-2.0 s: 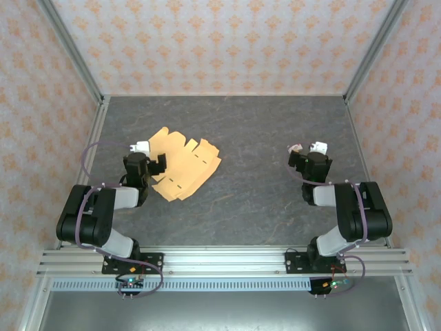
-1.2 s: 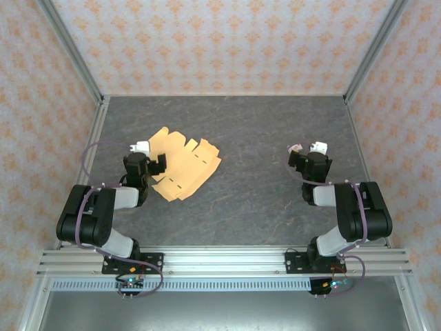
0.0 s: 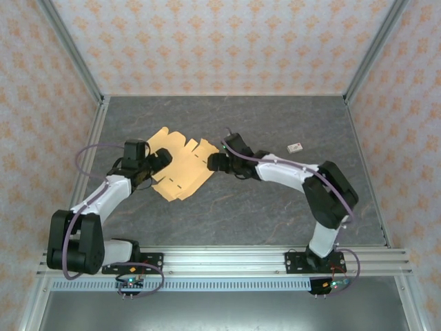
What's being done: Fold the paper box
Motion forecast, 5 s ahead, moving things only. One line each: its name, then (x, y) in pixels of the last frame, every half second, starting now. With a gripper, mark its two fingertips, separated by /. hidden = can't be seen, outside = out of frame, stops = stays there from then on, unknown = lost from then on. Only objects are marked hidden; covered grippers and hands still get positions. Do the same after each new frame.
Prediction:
tan cardboard box blank: (179, 163) (179, 163) (181, 162) (195, 157) (220, 157) (226, 156) (225, 162) (224, 165) (224, 165) (225, 168) (225, 170)
robot's left gripper: (151, 167)/(167, 156) (140, 171)/(155, 159) (160, 184)/(171, 176) (174, 191)/(188, 183) (167, 146)/(184, 143) (199, 115)/(212, 121) (216, 120)/(223, 133) (221, 109)/(224, 123) (225, 121)/(225, 128) (226, 125)/(226, 125) (225, 128)/(225, 128)
robot's right gripper: (212, 163)/(229, 165) (216, 157)/(231, 158) (210, 170)/(215, 172) (230, 150)/(230, 150) (248, 140)/(248, 140) (251, 134)/(251, 134) (248, 132)/(248, 132) (242, 134)/(242, 134) (242, 134)/(242, 134) (242, 134)/(242, 134) (243, 143)/(247, 139)

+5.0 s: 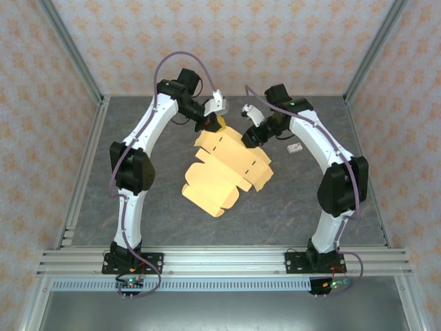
tan cardboard box blank: (225, 170) (225, 170) (225, 170) (226, 170) (227, 170) (227, 168) (225, 163) (225, 163) stops
robot's left gripper: (225, 128)/(225, 128) (225, 128)/(225, 128) (225, 128)/(225, 128) (225, 128)/(225, 128) (225, 128)/(225, 128) (225, 128)/(225, 128) (216, 119)/(220, 129) (200, 123)/(208, 132) (211, 131)/(216, 140) (215, 136)/(216, 136) (214, 135)/(214, 135)
robot's right gripper: (243, 144)/(247, 140) (240, 144)/(243, 141) (241, 144)/(242, 142) (241, 144)/(242, 143) (241, 143)/(244, 141) (242, 143)/(244, 141) (244, 140)/(244, 140) (242, 141)/(242, 141) (241, 140)/(241, 140) (244, 137)/(244, 136) (241, 134)/(241, 134)

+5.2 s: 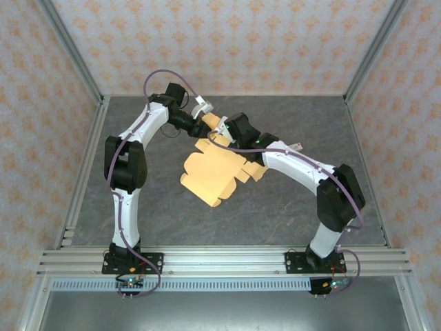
robot's left gripper: (213, 134)/(214, 135) (190, 135)/(199, 138) (212, 154)/(219, 151) (224, 152)/(227, 150) (224, 154)/(226, 153) (225, 157)/(226, 157) (227, 160)/(227, 160) (227, 159)/(227, 159) (227, 159)/(227, 159) (226, 159)/(226, 159) (223, 160)/(223, 160)
robot's right gripper: (241, 134)/(241, 134) (245, 138)/(245, 138) (243, 138)/(243, 138) (242, 141)/(242, 141) (242, 141)/(242, 141) (242, 139)/(242, 139) (240, 143)/(241, 143) (237, 142)/(237, 142) (229, 144)/(229, 144) (229, 144)/(229, 144) (235, 141)/(235, 141)

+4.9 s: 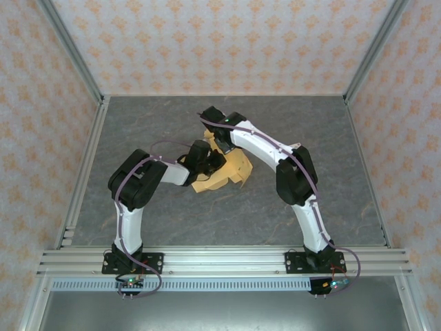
tan cardboard box blank: (219, 160) (219, 162) (225, 161) (230, 159) stops
robot's left gripper: (224, 160)/(224, 160) (219, 162)/(222, 159) (202, 169)/(208, 164) (207, 180)/(210, 178) (216, 178)/(218, 178) (218, 176)/(220, 175) (210, 178)/(215, 175) (181, 161)/(192, 157) (187, 137)/(196, 135) (198, 135)/(205, 130) (205, 137)/(212, 132)

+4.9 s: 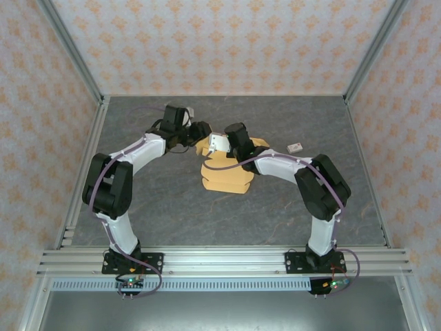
robot's left gripper: (204, 137)/(211, 132) (206, 134)/(213, 129) (207, 132)/(215, 129) (200, 139)/(208, 133) (201, 135)/(207, 129) (203, 134)/(210, 127) (203, 135)/(208, 127) (202, 136)/(205, 129) (201, 133)/(204, 126) (206, 135)/(209, 128) (206, 136)/(209, 128)

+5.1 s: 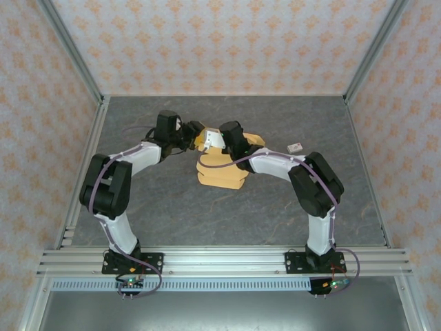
robot's left gripper: (201, 138)/(205, 129) (188, 162)/(194, 155) (195, 151)/(203, 148) (199, 151)/(204, 149) (203, 150)/(207, 150) (202, 146)/(207, 146) (204, 150)/(208, 151) (207, 151)/(211, 152) (209, 152)/(215, 153) stops

